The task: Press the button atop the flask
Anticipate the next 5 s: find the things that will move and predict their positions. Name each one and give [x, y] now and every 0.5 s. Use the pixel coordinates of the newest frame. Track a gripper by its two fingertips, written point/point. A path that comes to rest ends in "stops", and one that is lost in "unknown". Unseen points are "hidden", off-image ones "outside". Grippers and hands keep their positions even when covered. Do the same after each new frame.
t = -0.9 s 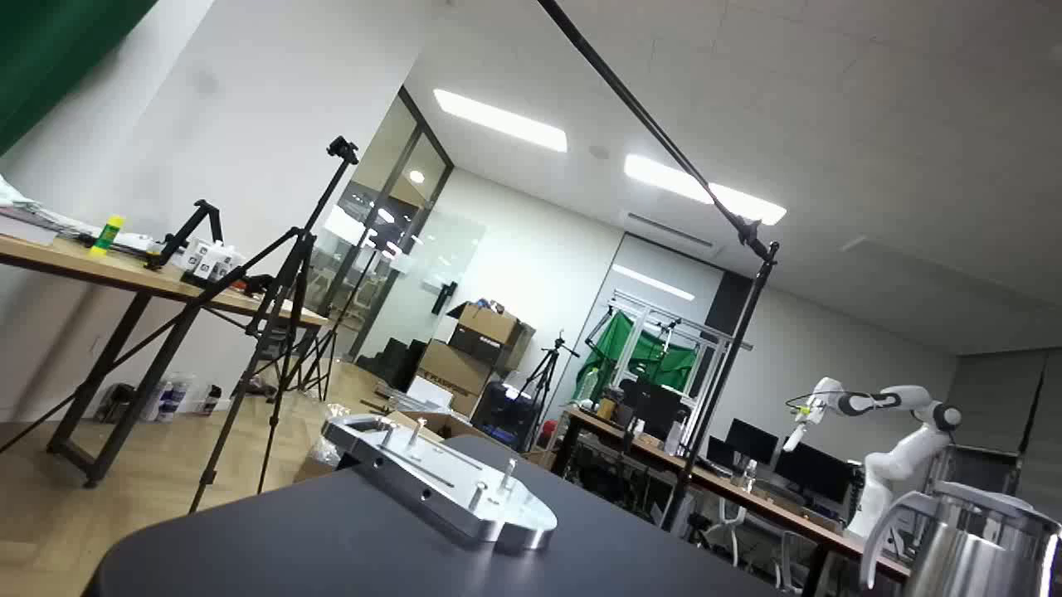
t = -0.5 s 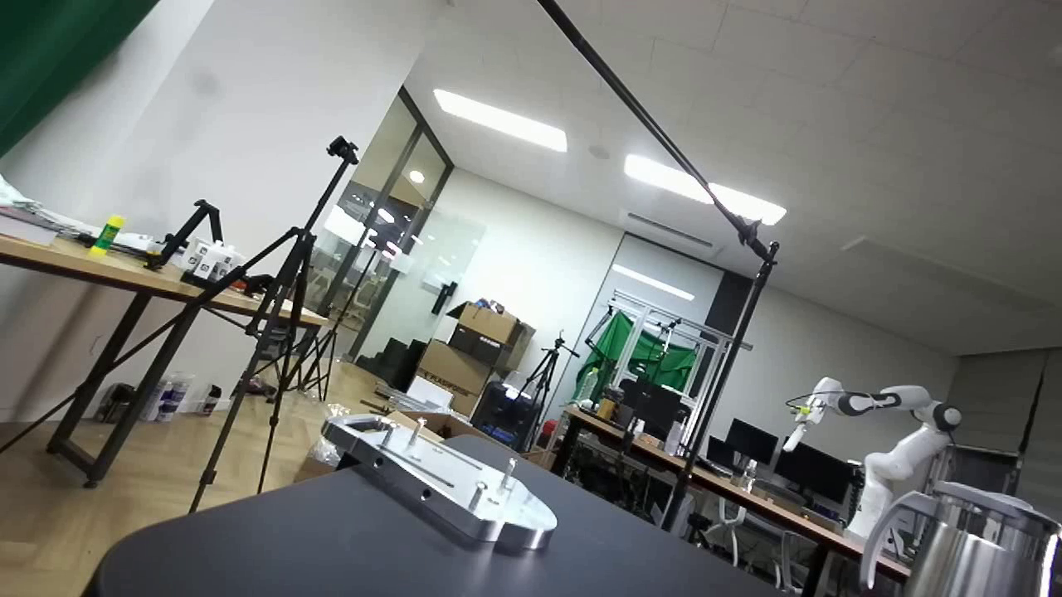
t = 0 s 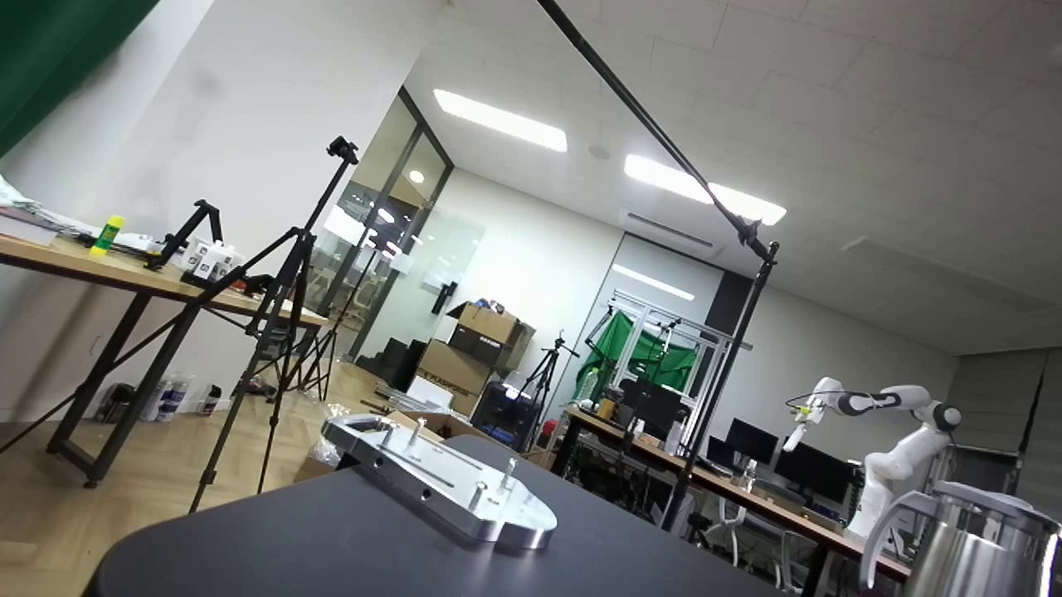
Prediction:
gripper: outside outside outside outside outside outside [1033, 440]/[1032, 439] [985, 464]/[984, 464] [994, 491]/[993, 491] [1004, 503]/[1003, 502] [1025, 509]/[1024, 509]

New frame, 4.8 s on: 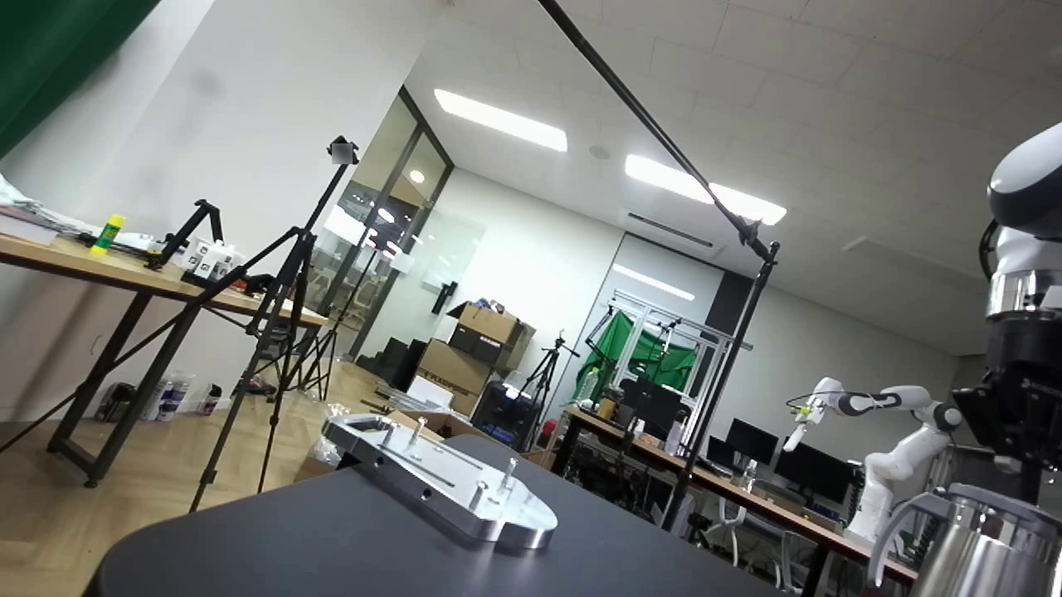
gripper: [1015, 506]/[1014, 506] [1018, 506]/[1017, 506] [986, 495]/[985, 494] [969, 486]/[968, 486] [967, 482]/[966, 482] [973, 474]/[972, 474] [977, 489]/[976, 488] [977, 490]/[976, 490] [977, 492]/[976, 492] [1000, 467]/[999, 467] outside

